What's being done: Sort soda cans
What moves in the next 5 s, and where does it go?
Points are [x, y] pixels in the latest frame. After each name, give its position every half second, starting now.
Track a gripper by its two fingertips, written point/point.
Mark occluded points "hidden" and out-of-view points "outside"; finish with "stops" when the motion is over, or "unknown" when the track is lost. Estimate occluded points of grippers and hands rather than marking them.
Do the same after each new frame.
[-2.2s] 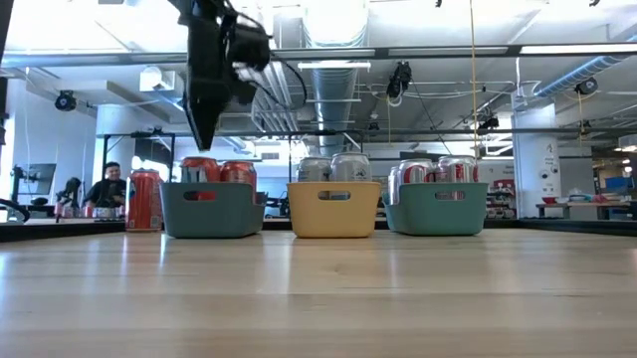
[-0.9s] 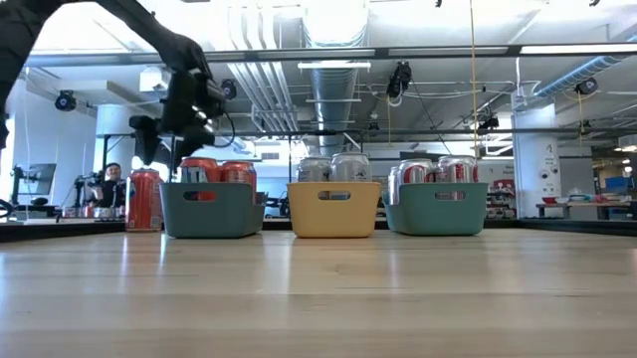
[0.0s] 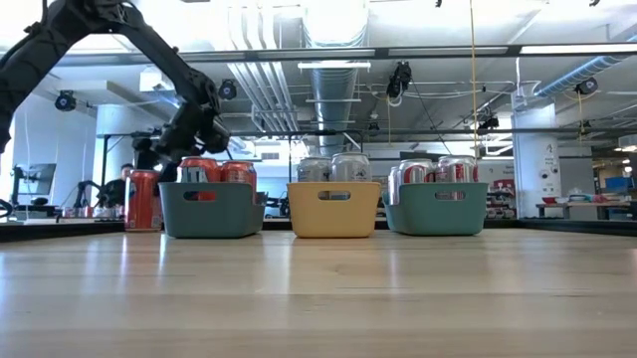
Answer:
red soda can: [143, 200] [143, 200] [155, 185] [163, 123] [183, 61] [205, 55] [230, 92] [237, 114] [232, 124] [226, 133] [224, 152]
left gripper: [133, 182]/[157, 196] [133, 187]/[149, 197] [146, 174]/[158, 180] [147, 113]/[167, 118] [162, 51]/[180, 51] [186, 46]/[195, 42] [220, 85]/[219, 82] [233, 108]/[226, 107] [229, 118]/[216, 117] [225, 128]/[206, 128] [228, 135]/[207, 137]
right gripper: outside outside outside outside outside [423, 0]/[450, 17] [431, 14]/[461, 34] [436, 23]/[468, 46] stops

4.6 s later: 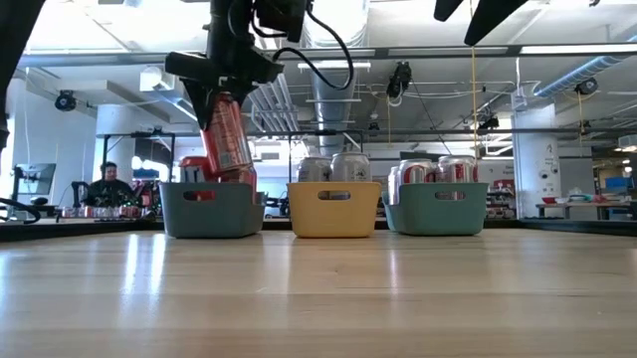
red soda can: [225, 135] [224, 156] [222, 177] [221, 194] stops
left gripper: [224, 130]/[204, 130] [229, 136]/[208, 138] [233, 141]/[212, 146] [224, 140]/[205, 146] [170, 127]/[166, 126] [162, 160]/[157, 160] [155, 186]/[150, 187] [157, 179]/[153, 180] [162, 143]/[162, 143] [168, 90]/[168, 80] [167, 30]/[163, 10]

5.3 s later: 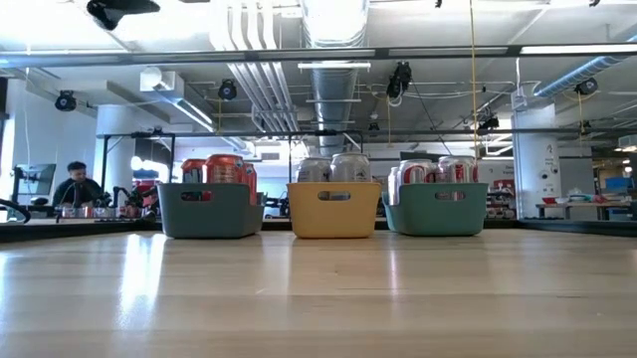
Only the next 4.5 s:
left gripper: [160, 9]/[155, 0] [165, 32]/[155, 11] [180, 55]/[169, 30] [193, 51]/[173, 25] [181, 23]/[133, 4] [169, 22]/[114, 6] [148, 45]/[100, 15] [142, 57]/[97, 31] [145, 69]/[99, 44] [146, 77]/[102, 53]
right gripper: outside [483, 18]/[485, 16] [500, 38]/[501, 34] [482, 29]/[483, 25] [504, 27]/[507, 21] [505, 74]/[507, 70] [505, 105]/[507, 101] [505, 98]/[507, 94] [506, 85]/[508, 81] [506, 86]/[508, 82]

